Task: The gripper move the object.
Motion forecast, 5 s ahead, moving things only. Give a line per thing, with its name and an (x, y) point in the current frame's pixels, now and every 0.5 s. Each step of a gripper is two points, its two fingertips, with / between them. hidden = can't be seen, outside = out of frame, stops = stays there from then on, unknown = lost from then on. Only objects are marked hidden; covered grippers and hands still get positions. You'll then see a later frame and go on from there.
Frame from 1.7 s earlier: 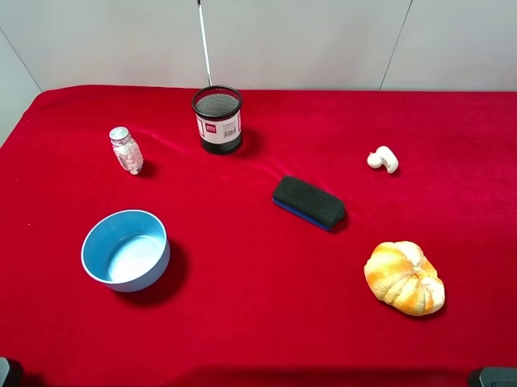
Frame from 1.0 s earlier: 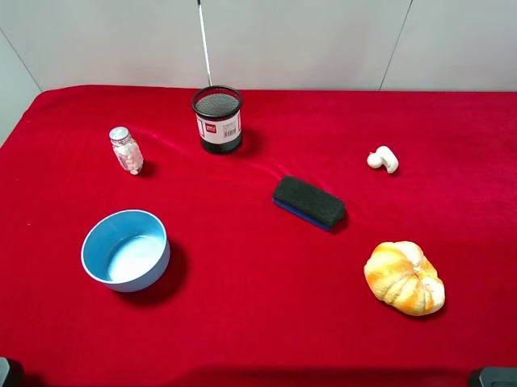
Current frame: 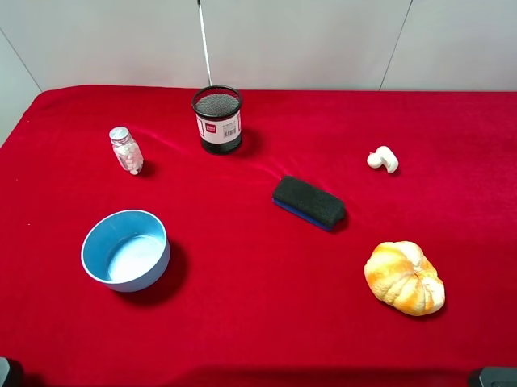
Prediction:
black robot gripper: outside outside (429, 249)/(509, 231) (397, 263)/(474, 242) (374, 277)/(446, 254) (363, 285)/(429, 262) (358, 290)/(421, 268) (362, 290)/(414, 272) (369, 289)/(407, 274) (374, 288)/(401, 275) (371, 284)/(400, 272)

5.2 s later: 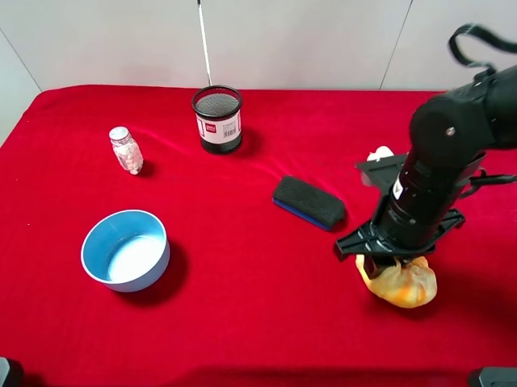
golden croissant bread: (397, 274) (404, 262) (396, 219) (392, 165) (367, 122) (327, 89) (308, 87) (298, 93) (294, 107) (290, 120) (287, 122)
black robot gripper: (371, 278)/(400, 267) (376, 264)/(408, 252) (368, 222)/(403, 210) (362, 168)/(402, 155) (337, 125)/(374, 112) (300, 93)/(331, 81) (283, 91)/(310, 80) (276, 96)/(301, 87) (274, 107)/(297, 101) (271, 121)/(294, 115) (264, 122)/(297, 115)

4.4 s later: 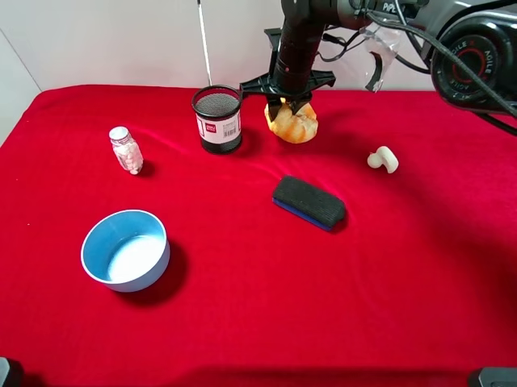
black robot gripper: (272, 121)/(293, 114) (266, 122)/(296, 115) (259, 123)/(299, 115) (254, 121)/(302, 112) (260, 111)/(310, 100) (266, 101)/(319, 89) (276, 95)/(332, 82) (285, 89)/(345, 75) (299, 85)/(361, 70) (336, 99)/(402, 79) (382, 79)/(458, 46)

